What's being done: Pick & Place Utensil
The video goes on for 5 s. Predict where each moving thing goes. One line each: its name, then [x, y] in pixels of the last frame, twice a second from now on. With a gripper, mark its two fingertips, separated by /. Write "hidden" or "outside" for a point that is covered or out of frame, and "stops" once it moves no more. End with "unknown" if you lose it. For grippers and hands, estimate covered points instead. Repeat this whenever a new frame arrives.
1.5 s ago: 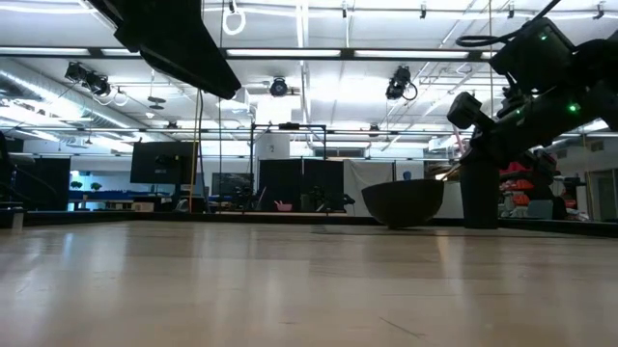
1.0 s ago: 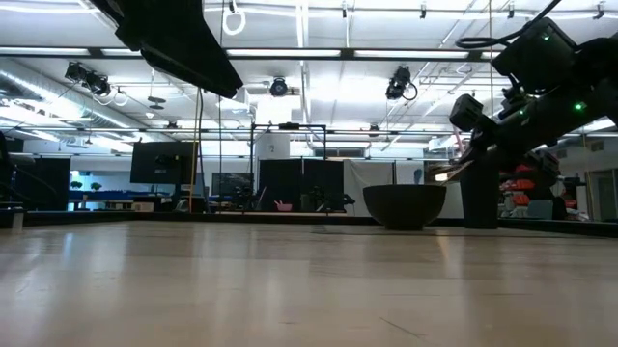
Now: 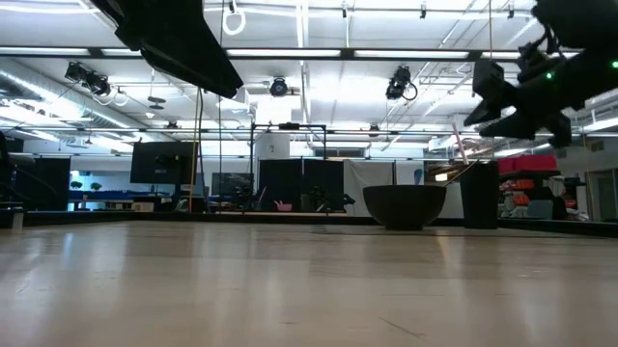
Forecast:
robot's right gripper: [464, 124]/[479, 134] [413, 86]/[423, 93] [346, 151]/[355, 147] [357, 174]/[366, 166] [363, 184]/[373, 178] [364, 190]/[377, 187] [373, 194]/[386, 191] [377, 198]/[387, 195] [379, 198]/[384, 197] stops

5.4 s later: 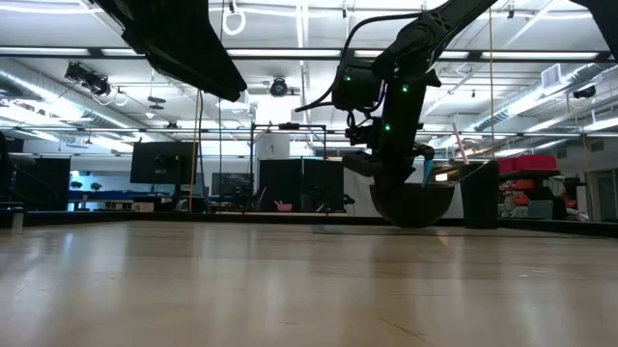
robot's left gripper: [236, 98]/[242, 93] [237, 98]/[242, 93] [237, 98]/[242, 93] [237, 98]/[242, 93] [237, 98]/[242, 93] [236, 100]/[241, 93] [236, 100]/[241, 93] [251, 85]/[261, 70] [230, 88]/[234, 76] [172, 16]/[165, 1] [162, 23]/[155, 12]
robot's right gripper: [382, 202]/[383, 202] [388, 205]/[389, 204] [390, 206]/[391, 205] [389, 206]/[394, 204] [388, 198]/[398, 194] [377, 152]/[392, 150] [375, 93]/[387, 97] [421, 66]/[415, 82] outside/[485, 22] [492, 14]/[481, 26] [490, 4]/[485, 10]

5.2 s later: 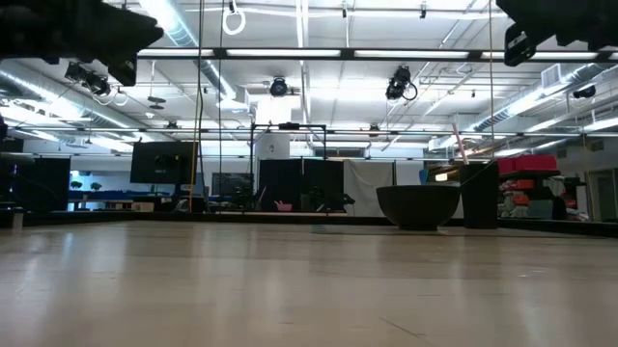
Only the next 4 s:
robot's left gripper: [163, 31]/[158, 24] [161, 52]/[159, 49] [163, 61]/[161, 59] [157, 85]/[156, 84] [164, 96]/[163, 95] stops
robot's right gripper: [497, 0]/[497, 0] [518, 32]/[517, 32] [506, 46]/[505, 47] [487, 62]/[486, 63] stops

